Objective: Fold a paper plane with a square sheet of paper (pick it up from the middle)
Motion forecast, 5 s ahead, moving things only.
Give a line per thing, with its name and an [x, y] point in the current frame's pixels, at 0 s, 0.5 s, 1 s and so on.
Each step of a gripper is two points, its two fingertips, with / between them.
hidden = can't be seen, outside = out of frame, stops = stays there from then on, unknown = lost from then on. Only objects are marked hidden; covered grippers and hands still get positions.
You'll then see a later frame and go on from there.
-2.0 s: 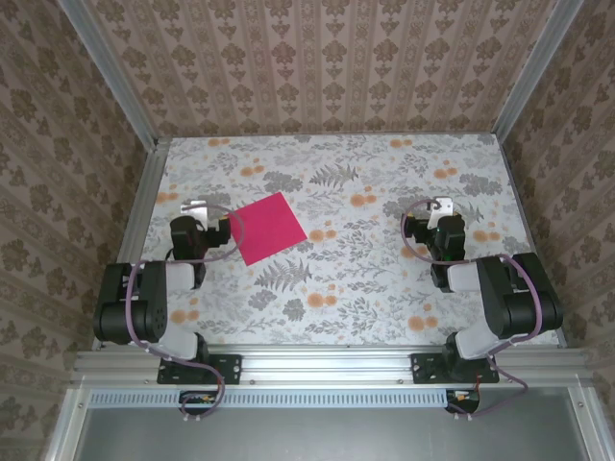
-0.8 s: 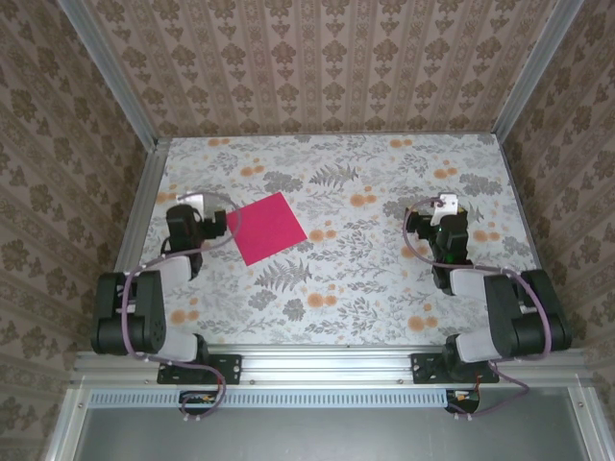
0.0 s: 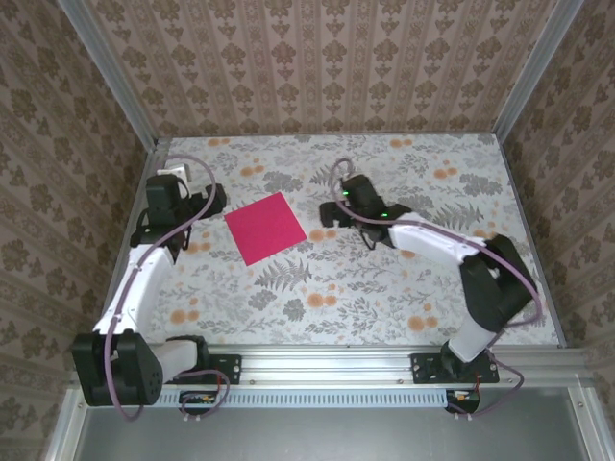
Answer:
red square paper sheet: [265, 228] [265, 228] [278, 232] [313, 245] [332, 254] [332, 254] [332, 254] [326, 252] [317, 250] [309, 247] [315, 249]
robot's left gripper: [182, 200]/[216, 191] [179, 210]/[212, 199] [180, 213]/[213, 202] [180, 214]/[213, 202] [180, 217]/[212, 203] [179, 217]/[212, 203] [180, 217]/[212, 203] [181, 219]/[213, 205] [191, 220]/[221, 207] [243, 222]/[265, 215] [283, 232]/[299, 229]
robot's right gripper: [327, 211]/[359, 207] [276, 235]/[305, 221] [282, 240]/[310, 225] [337, 269]/[366, 253] [315, 251]/[348, 244] [316, 250]/[348, 249] [315, 254]/[344, 253] [317, 253]/[342, 253] [312, 258]/[319, 258] [303, 243]/[309, 246] [315, 246]/[321, 249]

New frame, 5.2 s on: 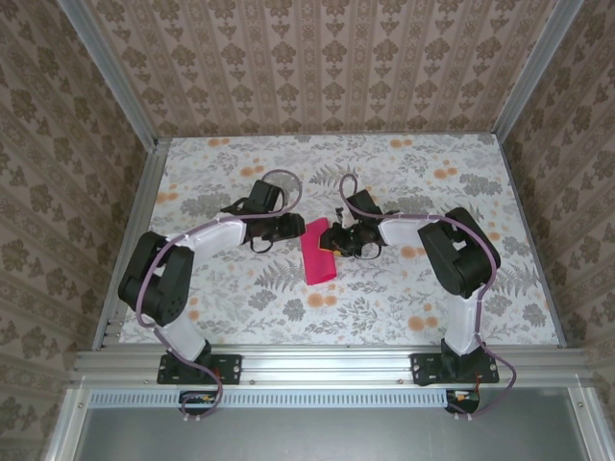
robot's left gripper: [289, 233]/[301, 230] [297, 233]/[305, 231] [307, 237]/[309, 236] [307, 240]/[308, 240] [310, 235]/[313, 234] [298, 230]/[305, 228] [298, 228]/[305, 225] [299, 228]/[305, 226] [301, 230]/[307, 229] [305, 235]/[308, 234] [306, 239]/[309, 238]

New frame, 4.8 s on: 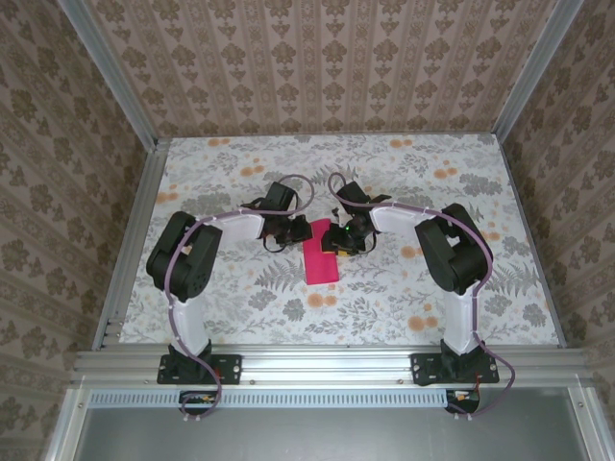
robot's right gripper: [325, 253]/[335, 255] [325, 254]/[336, 256] [325, 254]/[336, 256] [323, 252]/[336, 254] [328, 244]/[338, 246] [324, 241]/[330, 242] [317, 245]/[323, 246] [319, 251]/[325, 252] [321, 253]/[327, 254] [324, 258]/[330, 259] [327, 263]/[333, 265]

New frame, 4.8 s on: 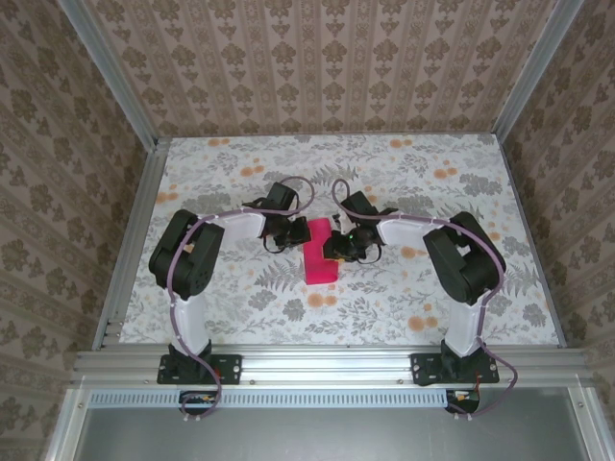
robot's right gripper: [324, 258]/[331, 260] [329, 267]/[334, 268] [327, 271]/[331, 272] [330, 276]/[335, 277] [333, 279]/[337, 280] [321, 245]/[325, 245] [323, 242]/[326, 243] [320, 228]/[323, 230] [323, 229]/[327, 230] [323, 222]/[327, 223] [327, 224]/[331, 225]

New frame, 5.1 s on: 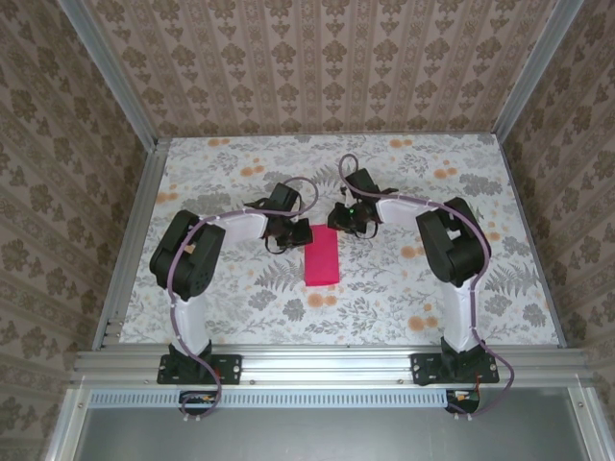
robot's left gripper: [308, 243]/[310, 242] [311, 244]/[313, 244] [314, 237]/[317, 237] [292, 238]/[301, 235] [301, 253]/[307, 251] [307, 267]/[309, 266] [304, 270]/[306, 269] [307, 266]/[310, 266] [318, 269]/[321, 268] [322, 272]/[325, 272] [322, 276]/[323, 275]
robot's right gripper: [329, 227]/[334, 228] [335, 245]/[340, 247] [327, 254]/[332, 256] [322, 255]/[326, 257] [319, 254]/[322, 257] [317, 252]/[321, 255] [324, 247]/[327, 249] [321, 247]/[325, 248] [334, 250]/[338, 252] stops

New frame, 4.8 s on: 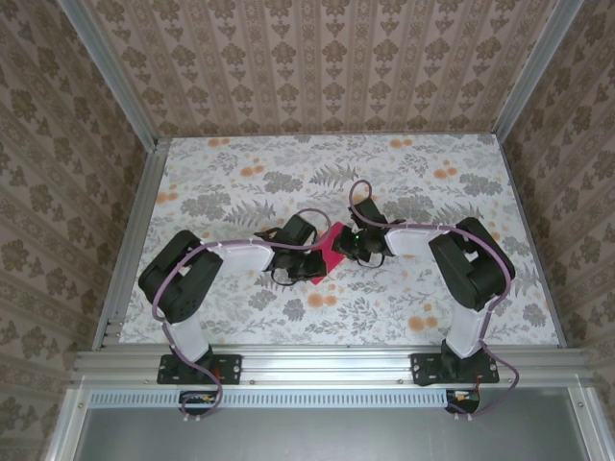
robot's left gripper: [321, 276]/[323, 275] [322, 276]/[323, 275] [321, 276]/[322, 276] [321, 276]/[322, 276] [321, 276]/[322, 276] [322, 275]/[323, 275] [322, 275]/[323, 275] [320, 276]/[321, 276] [331, 259]/[333, 258] [331, 267]/[333, 267] [329, 275]/[331, 275]
robot's right gripper: [334, 250]/[338, 251] [331, 259]/[333, 260] [329, 267]/[331, 267] [332, 260]/[334, 261] [341, 248]/[343, 249] [348, 239]/[350, 241] [363, 224]/[366, 225] [341, 251]/[343, 253] stops

